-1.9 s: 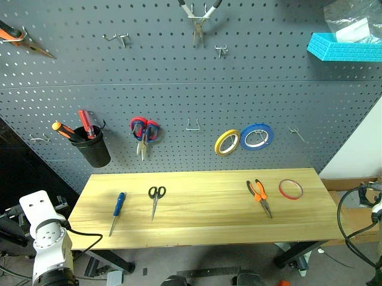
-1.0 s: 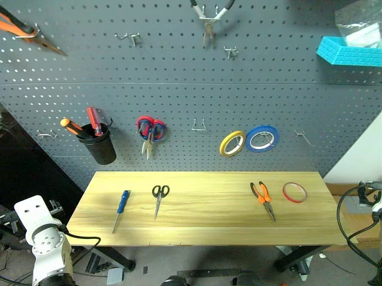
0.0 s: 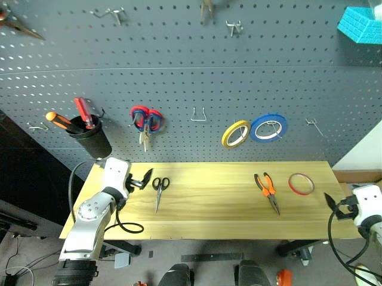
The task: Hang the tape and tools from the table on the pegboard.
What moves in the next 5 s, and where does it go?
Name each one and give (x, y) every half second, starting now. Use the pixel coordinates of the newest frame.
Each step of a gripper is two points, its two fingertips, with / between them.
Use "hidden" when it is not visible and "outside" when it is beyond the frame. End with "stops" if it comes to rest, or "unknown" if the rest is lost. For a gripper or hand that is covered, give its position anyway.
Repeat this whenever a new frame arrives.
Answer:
red tape roll: (301, 184) (300, 169) (299, 163) (297, 166) (314, 168) (335, 128) (337, 97) (324, 99) (310, 101) (308, 99) (306, 100)
orange and black pliers: (267, 191) (265, 176) (265, 171) (265, 171) (264, 170) (261, 168) (259, 168) (259, 167) stops
black-handled scissors: (159, 191) hidden hidden hidden hidden hidden hidden hidden (143, 178) stops
left gripper: (113, 165)/(153, 168) (190, 159)/(204, 180) (223, 162)/(228, 191) (226, 169)/(227, 199) (222, 167)/(225, 197) (233, 140)/(239, 173) (233, 126)/(243, 158) (213, 135)/(222, 164) (192, 144)/(202, 170) (186, 150)/(194, 174) (186, 151)/(195, 176)
right gripper: (324, 192)/(354, 185) (291, 178)/(316, 167) (286, 176)/(307, 165) (288, 175)/(300, 169) (306, 178)/(313, 174) (317, 142)/(323, 138) (308, 118)/(316, 113) (283, 137)/(296, 130) (257, 156)/(276, 146) (242, 163)/(264, 154) (246, 165)/(263, 157)

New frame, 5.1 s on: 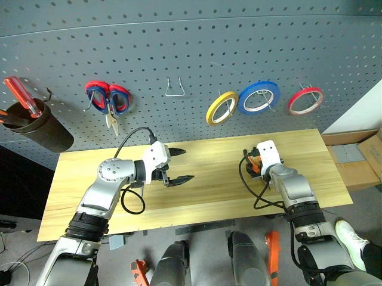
red tape roll: (306, 101) (298, 101) (296, 101) (297, 103) (299, 104) stops
orange and black pliers: (257, 166) (254, 166) (254, 167) (230, 134) (198, 67) (160, 39) (158, 50) (164, 64) (169, 77) (173, 82) (177, 81)
left gripper: (186, 151)/(195, 176) (189, 153)/(197, 177) (178, 146)/(191, 168) (158, 145)/(176, 164) (137, 136)/(161, 152) (127, 128)/(154, 143) (128, 121)/(156, 136) (131, 117)/(159, 132) (133, 115)/(161, 130) (133, 117)/(161, 131) (127, 157)/(153, 165)
right gripper: (247, 165)/(263, 158) (245, 163)/(257, 158) (245, 164)/(256, 159) (216, 133)/(238, 123) (179, 69)/(208, 54) (138, 39)/(169, 23) (139, 51)/(167, 35) (148, 67)/(173, 51) (156, 82)/(179, 66) (159, 88)/(188, 62) (196, 106)/(223, 85)

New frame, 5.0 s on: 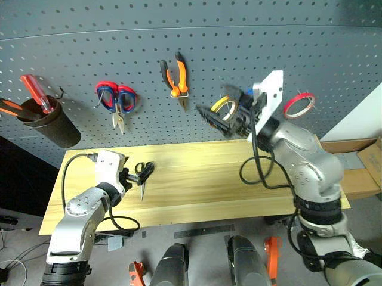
red tape roll: (299, 105) (299, 105) (301, 106) (301, 105) (303, 106) (305, 106) (306, 107) (307, 109) (307, 109) (305, 109) (305, 105)
black-handled scissors: (143, 177) (144, 177) (146, 176) (145, 174) (136, 174) (124, 150) (113, 126) (107, 112) (118, 116) (118, 111) (115, 108)
left gripper: (127, 157)/(153, 165) (127, 180)/(150, 184) (135, 173)/(153, 174) (141, 175)/(144, 175) (133, 178)/(138, 178) (122, 156)/(127, 157) (112, 135)/(117, 136) (107, 122)/(113, 123) (117, 125)/(122, 125) (99, 150)/(129, 152) (88, 169)/(121, 170)
right gripper: (196, 106)/(223, 85) (189, 172)/(207, 152) (188, 177)/(206, 156) (192, 172)/(209, 150) (199, 159)/(216, 135) (201, 155)/(217, 126) (204, 152)/(217, 117) (202, 149)/(214, 113) (202, 150)/(214, 115) (204, 161)/(218, 130) (192, 165)/(208, 142)

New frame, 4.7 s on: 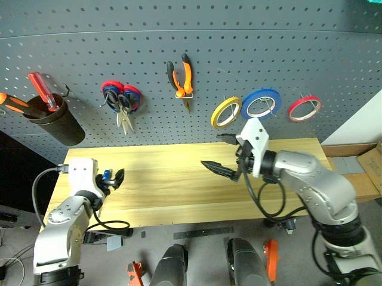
red tape roll: (305, 108) (305, 103) (304, 98) (303, 95) (303, 95) (299, 107) hidden hidden hidden (291, 122) (289, 121)
orange and black pliers: (182, 82) (177, 77) (171, 73) (168, 70) (167, 70) (176, 81) (182, 93) (184, 100) stops
black-handled scissors: (120, 110) (112, 107) (104, 104) (97, 102) (92, 101) (109, 109) (121, 115) (127, 121) (126, 122) stops
blue screwdriver: (104, 190) (100, 190) (97, 190) (93, 192) (90, 198) (75, 168) (48, 113) (24, 71) (27, 73) (50, 96) (69, 123)
left gripper: (90, 167)/(124, 169) (87, 169)/(119, 170) (84, 171)/(113, 172) (84, 176)/(106, 176) (87, 185)/(94, 185) (66, 154)/(79, 151) (32, 97)/(49, 93) (5, 53)/(22, 48) (10, 55)/(24, 50) (23, 74)/(45, 69) (15, 77)/(56, 71)
right gripper: (201, 161)/(217, 136) (187, 168)/(203, 146) (173, 174)/(189, 156) (167, 174)/(183, 156) (171, 164)/(190, 141) (177, 148)/(187, 110) (178, 141)/(186, 100) (176, 135)/(185, 94) (171, 133)/(182, 91) (169, 135)/(180, 93) (170, 136)/(181, 94)

